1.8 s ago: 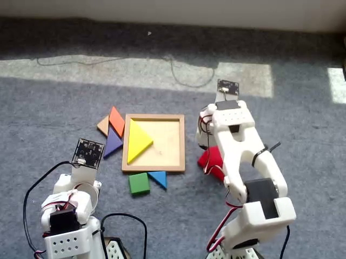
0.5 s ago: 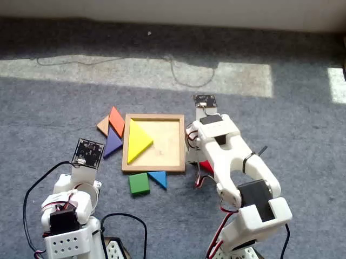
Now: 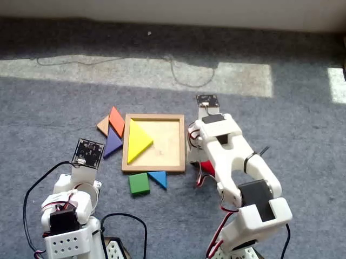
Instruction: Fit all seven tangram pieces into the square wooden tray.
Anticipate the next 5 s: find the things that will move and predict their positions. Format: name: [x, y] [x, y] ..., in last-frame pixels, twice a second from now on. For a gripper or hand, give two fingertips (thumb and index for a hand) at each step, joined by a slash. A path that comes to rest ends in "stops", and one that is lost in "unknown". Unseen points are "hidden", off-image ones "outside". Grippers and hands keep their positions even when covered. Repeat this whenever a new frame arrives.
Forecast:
large red triangle: [214, 161] [204, 153] hidden hidden hidden hidden hidden [156, 127] [165, 125] [183, 126] [188, 128]
square wooden tray: [154, 142] [154, 142] [154, 142] [154, 142] [154, 142] [154, 142] [154, 142] [154, 142] [164, 142] [179, 143] [182, 144]
large yellow triangle: [137, 141] [137, 141] [137, 141] [137, 141] [137, 141] [137, 141] [137, 141] [137, 141] [147, 140] [164, 138] [167, 138]
right gripper: [197, 164]/[214, 160] [190, 156]/[206, 151] [179, 151]/[190, 141] [167, 146]/[175, 132] [163, 143]/[169, 127] [164, 141]/[170, 126] [163, 139]/[172, 125] [164, 138]/[174, 124] [176, 138]/[187, 124] [196, 140]/[209, 127] [211, 155]/[226, 144]

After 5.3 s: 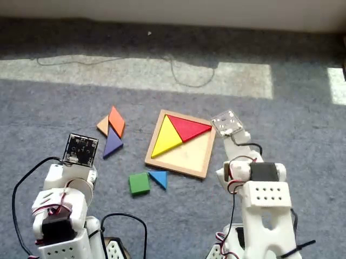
orange parallelogram: [117, 121] [117, 121] [117, 121] [117, 122] [118, 122] [119, 132] [120, 143] [120, 148] [120, 148] [121, 147] [123, 144]
purple triangle: [112, 143] [112, 143] [112, 143] [112, 143] [112, 143] [110, 146] [109, 150] [107, 152] [106, 153] stops
left gripper: [81, 175]/[87, 176] [75, 166]/[82, 168] [89, 132]/[96, 133] [98, 121]/[110, 123] [106, 117]/[124, 120] [110, 123]/[127, 128] [112, 132]/[127, 138] [108, 140]/[131, 150] [106, 146]/[130, 156] [110, 151]/[133, 159] [115, 148]/[137, 155]
right gripper: [225, 172]/[243, 164] [241, 182]/[259, 179] [238, 186]/[259, 185] [239, 180]/[257, 180] [239, 172]/[256, 172] stops

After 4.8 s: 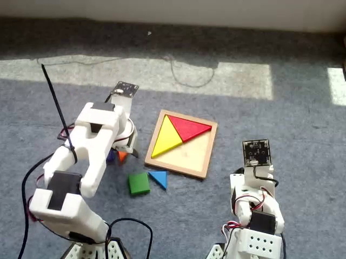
orange parallelogram: [122, 146] [125, 141] [133, 103] [140, 37] [139, 40] stops
left gripper: [114, 151]/[137, 158] [118, 145]/[136, 152] [129, 141]/[139, 146] [139, 136]/[146, 140] [118, 105]/[132, 108] [116, 108]/[132, 112] [91, 133]/[118, 137] [82, 156]/[101, 157] [82, 173]/[96, 173] [84, 176]/[97, 176] [86, 181]/[98, 181]
right gripper: [240, 170]/[256, 170] [240, 170]/[256, 170] [240, 170]/[256, 170] [240, 170]/[256, 170] [240, 170]/[256, 170] [240, 170]/[256, 170] [240, 170]/[256, 170] [240, 170]/[256, 170] [240, 170]/[256, 170] [220, 156]/[238, 154] [175, 166]/[191, 158]

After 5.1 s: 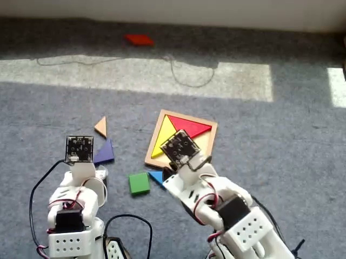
small blue triangle: [160, 178] hidden hidden hidden [160, 180] [161, 180] [162, 187] hidden hidden hidden [162, 151]
right gripper: [165, 169]/[181, 160] [154, 183]/[167, 171] [155, 184]/[168, 172] [156, 186]/[169, 173] [157, 188]/[170, 175] [158, 187]/[169, 175] [160, 192]/[168, 182] [162, 173]/[169, 164] [162, 159]/[169, 149] [167, 156]/[176, 146] [190, 146]/[204, 137]

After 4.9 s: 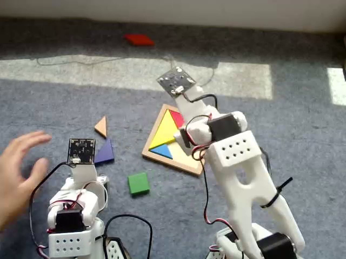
large red triangle: [188, 124] [188, 124] [186, 130] [185, 134] stops
square wooden tray: [181, 139] [181, 139] [180, 144] [180, 148] stops
large yellow triangle: [165, 132] [165, 132] [164, 139] [163, 145] stops
orange parallelogram: [139, 40] [138, 41] [132, 54] [128, 63] [129, 63] [135, 63] [146, 65] [156, 66] [145, 65] [125, 73] [149, 108]
small tan triangle: [102, 127] [102, 126] [99, 131] [98, 134] [99, 134] [99, 135] [100, 135] [101, 136] [101, 136] [102, 134] hidden
small blue triangle: [162, 151] [162, 151] [163, 159] [163, 165] stops
right gripper: [184, 143]/[198, 133] [214, 158]/[230, 152] [226, 167]/[244, 162] [227, 169]/[245, 164] [227, 169]/[245, 164] [220, 171]/[239, 165] [210, 173]/[229, 166] [200, 174]/[219, 166] stops
hand on the left: [43, 161]/[50, 138] [80, 125]/[83, 110] [100, 105]/[102, 83] [108, 98]/[111, 74] [116, 94]/[122, 76] [124, 94]/[134, 77] [132, 98]/[146, 78] [140, 101]/[158, 78] [142, 98]/[153, 78] [130, 90]/[136, 80] [151, 119]/[158, 105]

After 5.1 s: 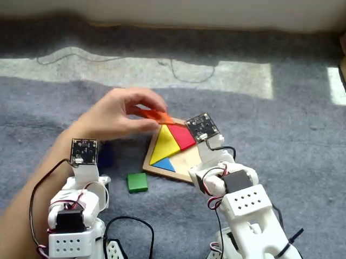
orange parallelogram: [156, 116] [159, 139] [155, 134] [152, 129] [148, 125] [148, 125] [148, 125] [148, 125] [146, 122] [146, 122] [161, 106]
right gripper: [198, 175]/[217, 166] [203, 175]/[222, 167] [205, 174]/[224, 167] [206, 174]/[225, 167] [207, 173]/[227, 167] [181, 153]/[200, 149] [155, 134]/[174, 131] [138, 121]/[156, 119] [136, 124]/[154, 122] [138, 124]/[154, 121] [153, 108]/[168, 105]
hand on the left: [157, 126]/[164, 111] [127, 116]/[143, 107] [96, 138]/[109, 124] [65, 161]/[75, 142] [34, 183]/[41, 159] outside outside outside outside outside outside

